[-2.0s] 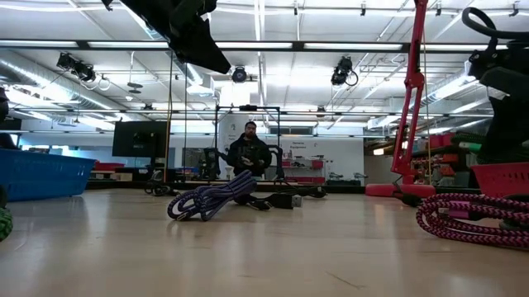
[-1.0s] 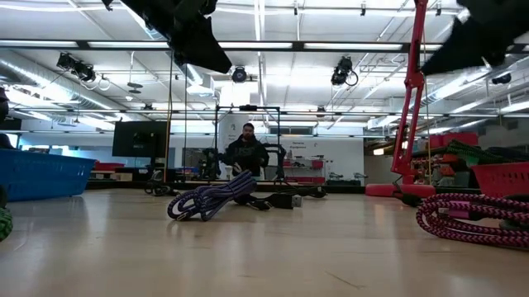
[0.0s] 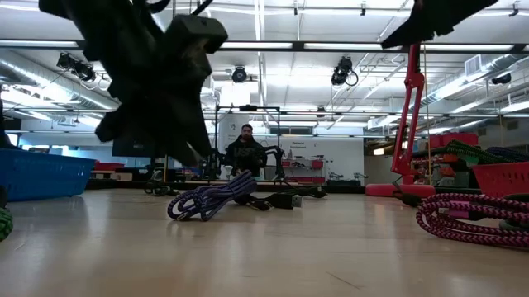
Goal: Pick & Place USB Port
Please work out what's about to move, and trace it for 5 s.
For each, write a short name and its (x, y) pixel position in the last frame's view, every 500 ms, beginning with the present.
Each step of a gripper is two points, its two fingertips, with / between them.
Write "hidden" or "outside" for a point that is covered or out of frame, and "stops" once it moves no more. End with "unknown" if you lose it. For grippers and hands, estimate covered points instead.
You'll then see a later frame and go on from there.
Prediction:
purple braided cable: (212, 196) (212, 196) (203, 196) (222, 180) (253, 91) (285, 2) hidden (314, 4) (360, 20) (429, 50) (498, 79)
robot's left gripper: (196, 167)/(209, 157) (208, 192)/(224, 183) (220, 208)/(235, 201) (248, 185)/(251, 184) (297, 34)/(299, 33) outside outside outside outside outside outside
robot's right gripper: (381, 45)/(384, 44) (382, 53)/(384, 51) (381, 52)/(383, 50) (381, 53)/(384, 51) (376, 45)/(378, 47) outside outside outside outside (432, 27)/(432, 28) (481, 77)/(481, 78)

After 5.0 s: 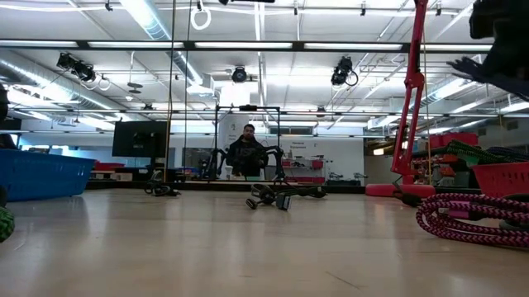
purple braided cable: (498, 79) (496, 116) (496, 120) (494, 130) (494, 140) (499, 146) stops
robot's left gripper: outside (272, 4)/outside (270, 8)/(275, 1) (270, 8)/(274, 1) (269, 10)/(273, 3) (269, 10)/(273, 3) (261, 23)/(264, 17) (192, 37)/(182, 20) (110, 26)/outside outside outside
robot's right gripper: (481, 77)/(481, 78) (479, 112)/(480, 112) (482, 119)/(482, 120) (488, 133)/(488, 134) (487, 143)/(487, 144) (487, 132)/(490, 138) (433, 54)/(435, 70) (407, 28)/(410, 41) (393, 25)/(395, 44) outside outside

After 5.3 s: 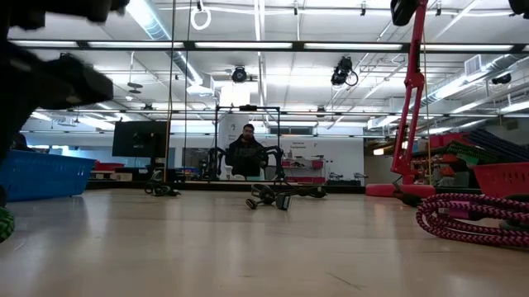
green braided cable: (2, 224) (75, 150) (141, 35) hidden hidden hidden hidden hidden hidden hidden hidden
thick black cable: (2, 200) (17, 205) (26, 204) stops
robot's left gripper: outside (37, 212)/(26, 214) outside outside outside outside outside outside outside outside outside

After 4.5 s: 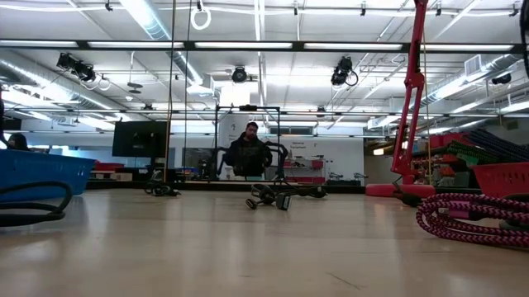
green braided cable: hidden hidden (517, 18) (504, 76) (494, 92) (496, 110) (497, 128) (498, 146) (496, 149) stops
robot's right gripper: outside outside (501, 10)/(499, 13) outside/(527, 103) (509, 116)/(510, 116) outside outside outside outside (520, 120)/(524, 118) outside/(459, 14)

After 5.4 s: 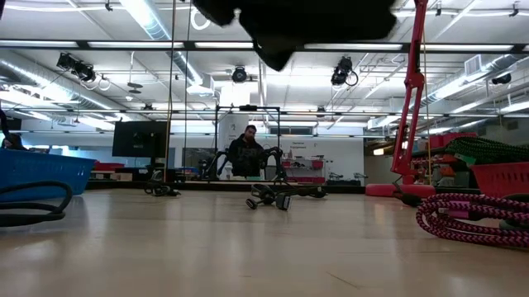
pink braided cable: (481, 220) (481, 220) (481, 220) (481, 220) (479, 221) (475, 225) (470, 231) (468, 232) (465, 212) (471, 132) (484, 90)
robot's left gripper: (396, 36)/(403, 8) (384, 64)/(391, 50) (367, 80)/(372, 69) (362, 83)/(367, 73) (363, 83)/(367, 73) (362, 83)/(367, 73) (362, 83)/(367, 73) (361, 84)/(367, 74) (359, 87)/(363, 77) (358, 87)/(363, 78) (354, 89)/(358, 80)
robot's right gripper: outside outside outside outside outside outside outside outside outside outside/(527, 79) (510, 90)/(510, 91)

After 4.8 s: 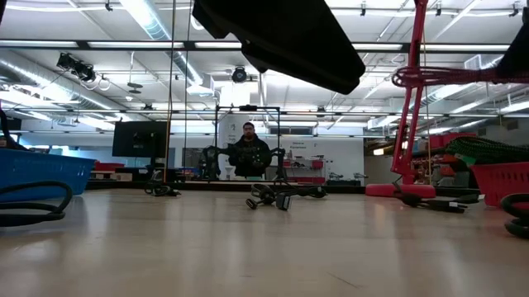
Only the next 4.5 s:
pink braided cable: (475, 76) (498, 111) hidden hidden hidden hidden hidden hidden hidden hidden
robot's left gripper: (354, 89)/(358, 79) (353, 89)/(357, 79) (351, 90)/(354, 80) (351, 90)/(354, 80) (351, 91)/(355, 82) (382, 22)/(390, 17) outside (258, 18)/(259, 14) (255, 31)/(255, 27) (254, 32)/(254, 29)
robot's right gripper: (501, 75)/(501, 76) outside outside outside (517, 96)/(526, 95) outside outside (346, 114)/(348, 116) (402, 164)/(403, 167) (408, 171)/(411, 173)

